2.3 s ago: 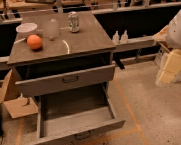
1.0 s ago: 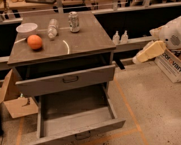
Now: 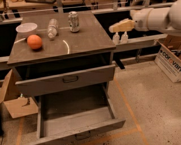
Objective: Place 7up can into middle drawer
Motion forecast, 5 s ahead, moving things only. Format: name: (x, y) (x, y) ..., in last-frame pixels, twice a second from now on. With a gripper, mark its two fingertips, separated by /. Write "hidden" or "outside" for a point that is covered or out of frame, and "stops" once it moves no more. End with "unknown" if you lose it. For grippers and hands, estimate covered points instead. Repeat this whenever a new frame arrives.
robot gripper with yellow fingers: (110, 29)/(130, 12) (91, 24)/(102, 12) (85, 22)/(92, 12) (83, 23)/(90, 13) (79, 25)/(86, 15) (75, 26)/(82, 16) (69, 28)/(76, 18) (65, 28)/(72, 17) (62, 26)/(70, 16) (65, 23)/(70, 17) (68, 21)/(71, 17)

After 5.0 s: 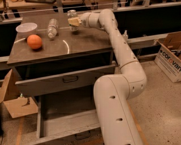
silver-green 7up can: (73, 20) (72, 19) (70, 22) (71, 20) (69, 19) (65, 24) (59, 33) (57, 35) (51, 45) (44, 61) (44, 85)
robot gripper with yellow fingers: (68, 21)/(71, 17) (68, 19)/(70, 15) (65, 22)/(67, 18) (65, 19)/(68, 15) (63, 19)/(66, 15) (59, 24)/(62, 20) (53, 33)/(56, 27) (51, 35)/(54, 30) (44, 46)/(48, 39) (37, 62)/(41, 53) (36, 88)/(40, 77)

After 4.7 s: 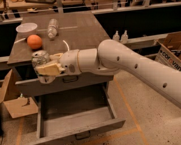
silver-green 7up can: (43, 67) (45, 86) (49, 89) (55, 93) (61, 97) (66, 100) (69, 103) (68, 107) (68, 110) (68, 113) (69, 115)
robot gripper with yellow fingers: (36, 69)/(40, 59) (37, 89)/(41, 78) (41, 91)/(45, 81) (49, 96)/(51, 85) (57, 101)/(58, 89) (64, 105)/(63, 93) (66, 108)/(66, 96) (66, 112)/(65, 100) (67, 115)/(65, 104) (68, 118)/(65, 107) (68, 120)/(65, 109)

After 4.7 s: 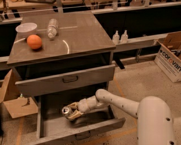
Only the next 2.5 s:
silver-green 7up can: (69, 114) (69, 115) (67, 119) (60, 122) (55, 123) (55, 125)
robot gripper with yellow fingers: (68, 118)/(65, 107) (69, 120)/(66, 109) (71, 125)/(67, 108) (77, 128)/(72, 104) (83, 125)/(80, 101) (86, 123)/(85, 100)

